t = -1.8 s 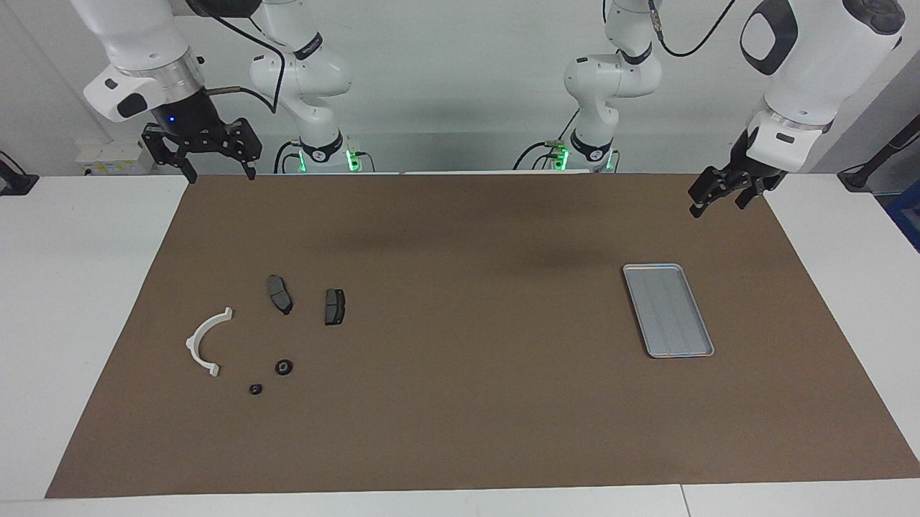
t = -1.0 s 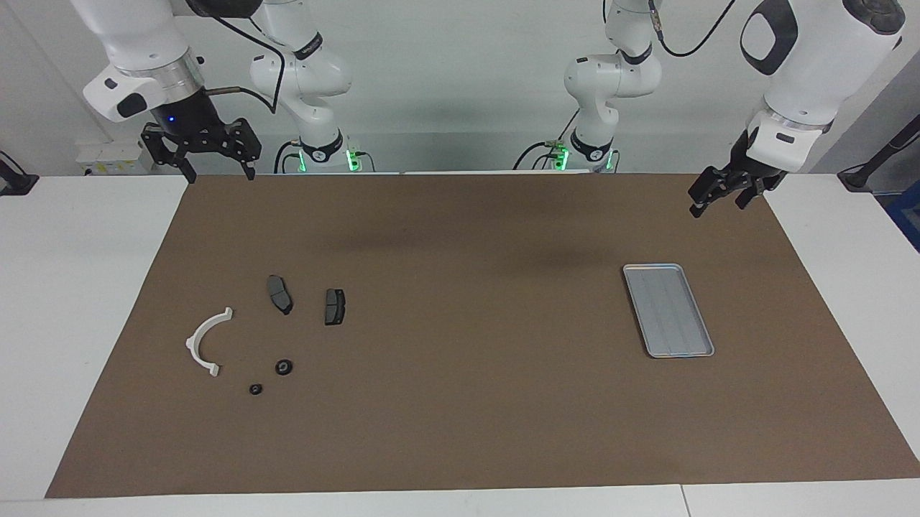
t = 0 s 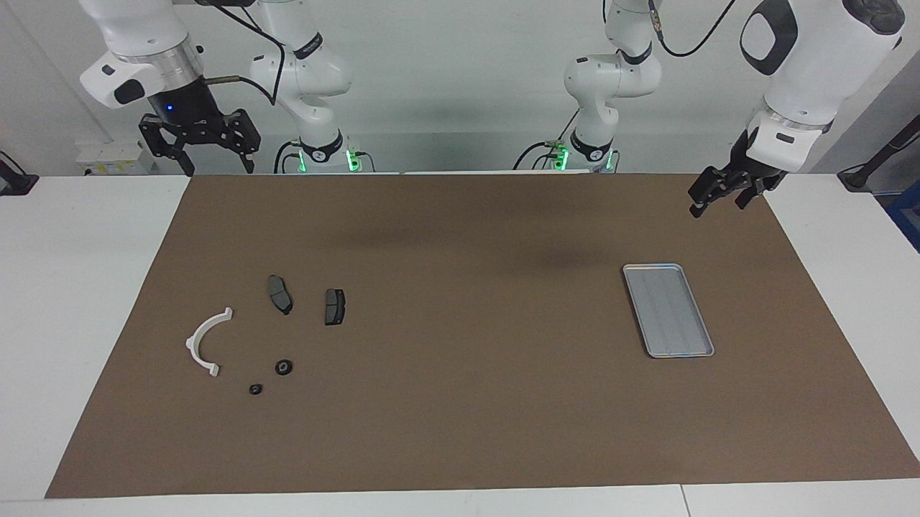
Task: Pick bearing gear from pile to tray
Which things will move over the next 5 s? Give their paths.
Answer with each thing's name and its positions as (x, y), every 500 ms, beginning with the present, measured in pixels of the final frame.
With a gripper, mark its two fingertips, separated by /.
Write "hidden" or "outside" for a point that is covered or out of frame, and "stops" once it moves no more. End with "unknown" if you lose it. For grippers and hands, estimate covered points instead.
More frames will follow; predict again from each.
robot's right gripper: (193, 173)/(249, 170) (196, 173)/(252, 170) (204, 197)/(258, 194) (226, 270)/(273, 269) (244, 314)/(285, 317) (249, 340)/(289, 344) (259, 357)/(299, 363) (263, 359)/(303, 365) (265, 364)/(298, 369) (266, 369)/(295, 375) (267, 370)/(291, 375)

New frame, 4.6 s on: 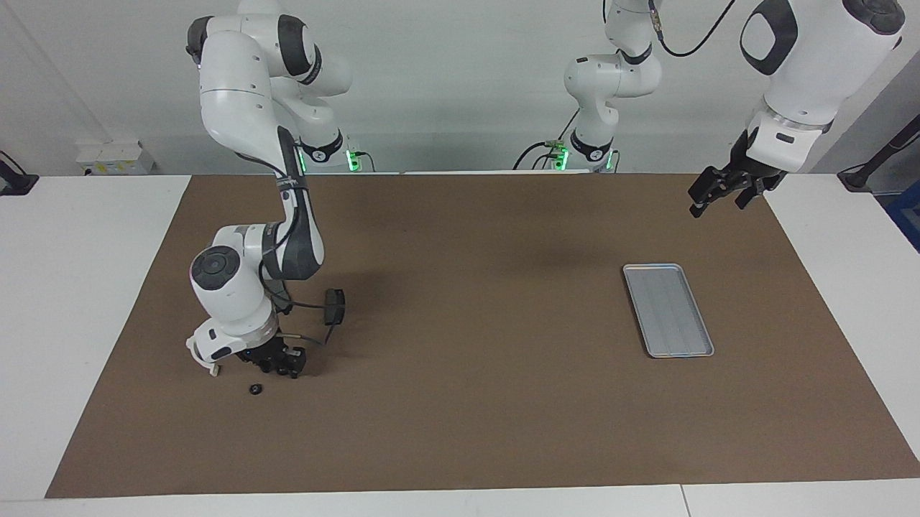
larger black bearing gear: (283, 368) (283, 368) (283, 368) (285, 368) (286, 359) (288, 346) (319, 283) (419, 232) (484, 236) (509, 284) (506, 297)
robot's left gripper: (698, 213)/(740, 205) (697, 213)/(739, 204) (693, 210)/(739, 207) (702, 210)/(748, 206) (708, 218)/(755, 215) (700, 220)/(747, 216) (694, 218)/(740, 214) (696, 220)/(740, 214) (696, 222)/(738, 214) (688, 221)/(731, 214) (660, 220)/(704, 215)
robot's right gripper: (267, 370)/(293, 375) (267, 370)/(291, 375) (267, 370)/(291, 375) (268, 366)/(292, 372) (275, 364)/(289, 367) (279, 344)/(295, 348) (300, 269)/(318, 272) (418, 218)/(433, 224) (484, 237)/(498, 244) (500, 279)/(512, 286) (500, 294)/(512, 301)

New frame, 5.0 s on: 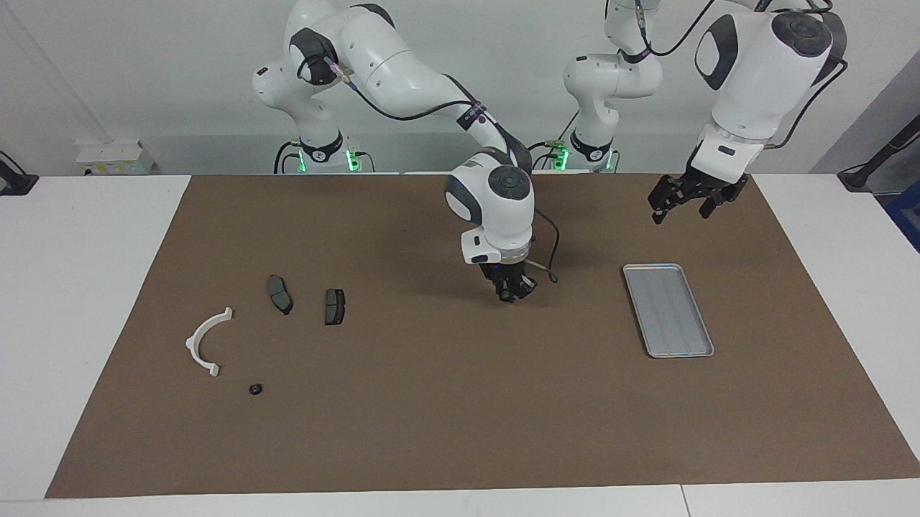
robot's left gripper: (660, 221)/(704, 215) (650, 221)/(692, 214) (617, 235)/(656, 224) (574, 257)/(610, 244) (506, 274)/(539, 259) (483, 297)/(515, 283) (479, 304)/(511, 289) (481, 305)/(508, 292) stops
robot's right gripper: (500, 293)/(512, 301) (496, 298)/(507, 305) (465, 283)/(496, 305) (382, 293)/(425, 306) (263, 348)/(310, 347) (223, 372)/(269, 369) (239, 380)/(283, 376) (236, 389)/(280, 386) (236, 390)/(280, 387) (237, 390)/(276, 387) (241, 391)/(267, 390)

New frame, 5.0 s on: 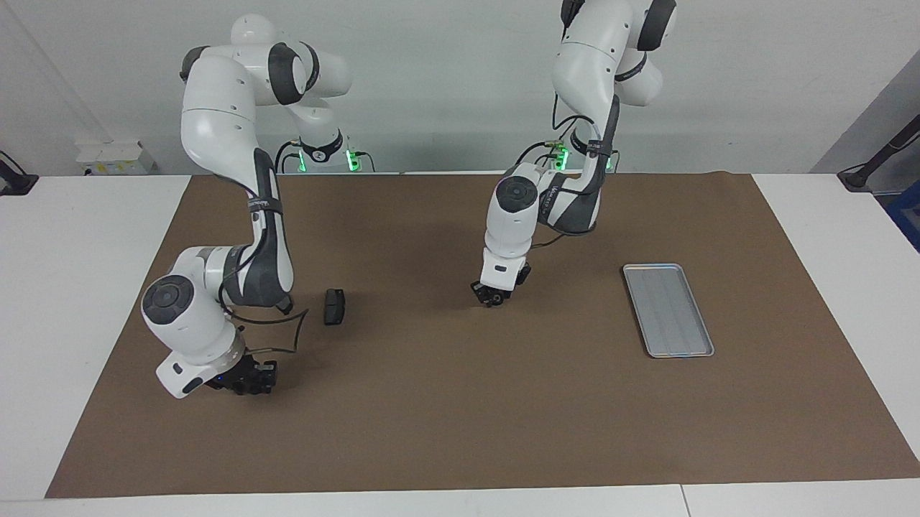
larger black bearing gear: (496, 299) (496, 299) (561, 287) (623, 283) (657, 288) stops
smaller black bearing gear: (256, 389) (256, 389) (255, 384) (272, 348) (341, 278) (459, 246) (494, 278) (507, 301) stops
robot's left gripper: (486, 307)/(505, 297) (492, 304)/(503, 298) (552, 290)/(565, 285) (640, 286)/(655, 283) (656, 291)/(670, 289) (660, 285)/(673, 283) (655, 288)/(667, 286) (653, 289)/(666, 287) (647, 288)/(675, 284) (646, 289)/(681, 285) (603, 287)/(638, 279)
robot's right gripper: (241, 391)/(267, 390) (243, 392)/(258, 391) (244, 392)/(255, 391) (255, 356)/(266, 356) (330, 271)/(342, 273) (447, 241)/(458, 246) (491, 276)/(500, 282) (500, 299)/(509, 304) (499, 305)/(507, 310) (477, 289)/(504, 308) (425, 279)/(465, 299)

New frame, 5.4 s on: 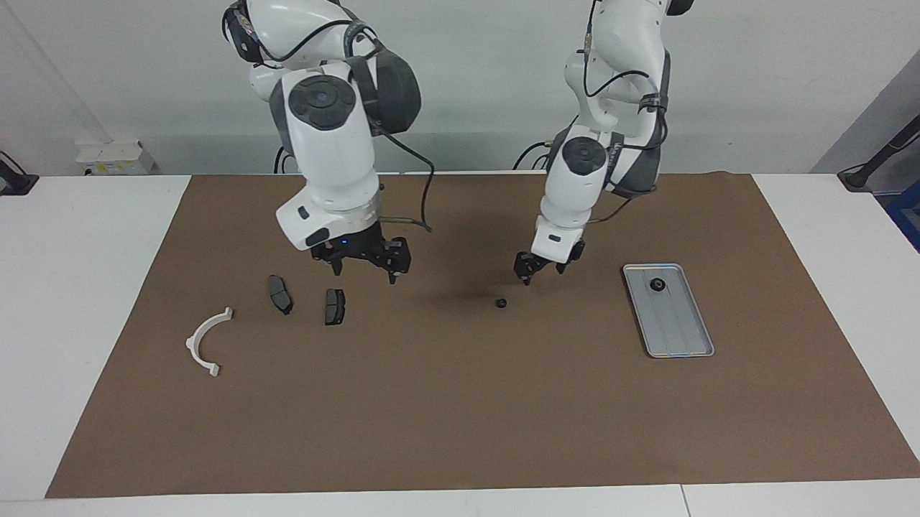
smaller black bearing gear: (500, 303) (500, 303) (500, 303) (500, 303) (500, 303) (500, 303) (511, 302) (565, 300) (661, 314) (666, 322) (666, 321)
robot's left gripper: (528, 284)/(559, 273) (497, 313)/(527, 299) (491, 312)/(515, 302) (488, 310)/(508, 300) (489, 311)/(509, 301) (494, 310)/(505, 305) (508, 305)/(516, 301) (630, 300)/(640, 297) (660, 318)/(670, 316) (666, 325)/(675, 323) (664, 325)/(673, 323)
robot's right gripper: (340, 272)/(390, 279) (235, 278)/(290, 276) (200, 277)/(256, 274) (187, 251)/(245, 248) (184, 177)/(243, 175) (194, 193)/(250, 191) (192, 187)/(248, 184) stops

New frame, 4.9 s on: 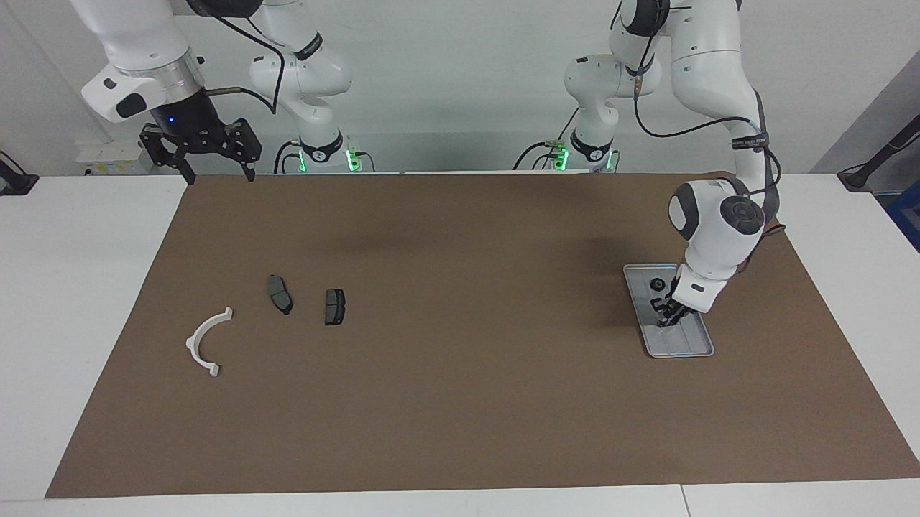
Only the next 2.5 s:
robot's left gripper: (665, 325)/(674, 323) (658, 326)/(683, 320) (673, 289)/(711, 280) (687, 231)/(729, 223) (683, 217)/(727, 209) (684, 217)/(727, 209)

